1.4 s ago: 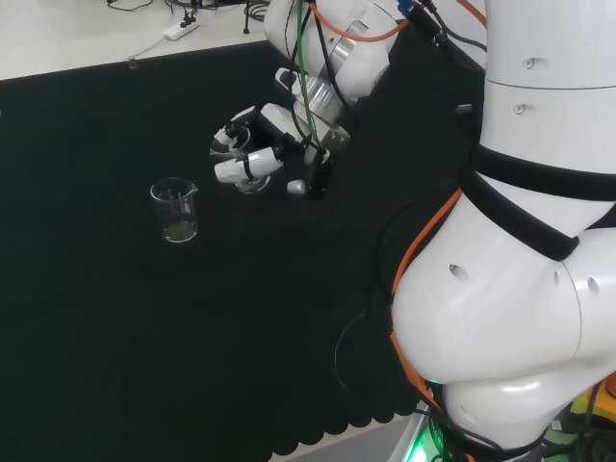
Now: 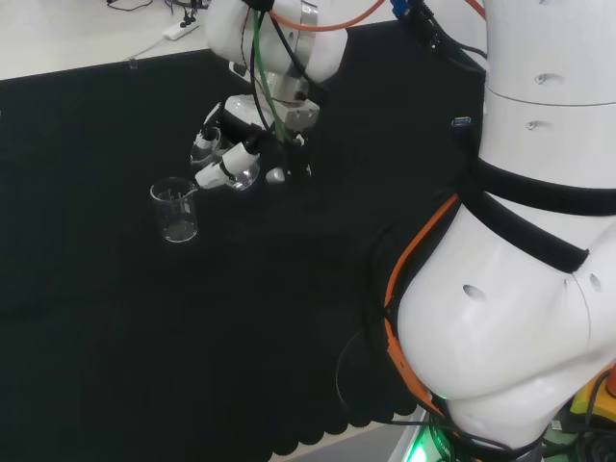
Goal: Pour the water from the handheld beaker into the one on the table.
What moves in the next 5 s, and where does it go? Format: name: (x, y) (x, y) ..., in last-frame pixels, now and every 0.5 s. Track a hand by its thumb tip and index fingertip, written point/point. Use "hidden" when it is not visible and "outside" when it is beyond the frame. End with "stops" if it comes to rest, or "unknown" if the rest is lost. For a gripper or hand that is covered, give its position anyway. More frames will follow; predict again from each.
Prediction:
clear glass beaker: (224, 160) (221, 159) (217, 159) (214, 159) (212, 160) (210, 161) (208, 162) (206, 162) (205, 163) stops
white and black robot hand: (200, 180)/(200, 147) (198, 182)/(197, 149) (196, 184)/(193, 150) (194, 186)/(190, 152) (195, 189)/(188, 154) (196, 192)/(186, 156) (196, 194)/(185, 157) (195, 194)/(183, 158) (193, 195)/(182, 159) stops

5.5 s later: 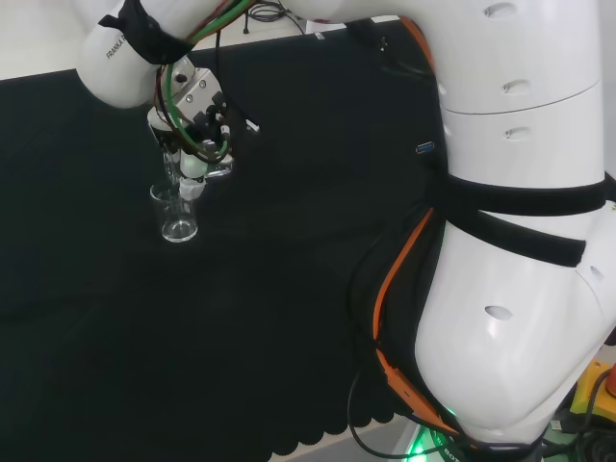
clear glass beaker: (198, 162) (196, 162) (195, 163) (194, 163) (195, 162) (197, 162) (202, 162) (206, 163) (215, 159) (219, 153) (219, 148)
white and black robot hand: (190, 195)/(174, 158) (189, 195)/(172, 158) (188, 197)/(171, 159) (188, 197)/(171, 159) (189, 197)/(172, 158) (191, 196)/(174, 157) (194, 196)/(178, 158) (198, 197)/(181, 159) (204, 192)/(189, 155) (203, 182)/(192, 146) (199, 174)/(193, 138)

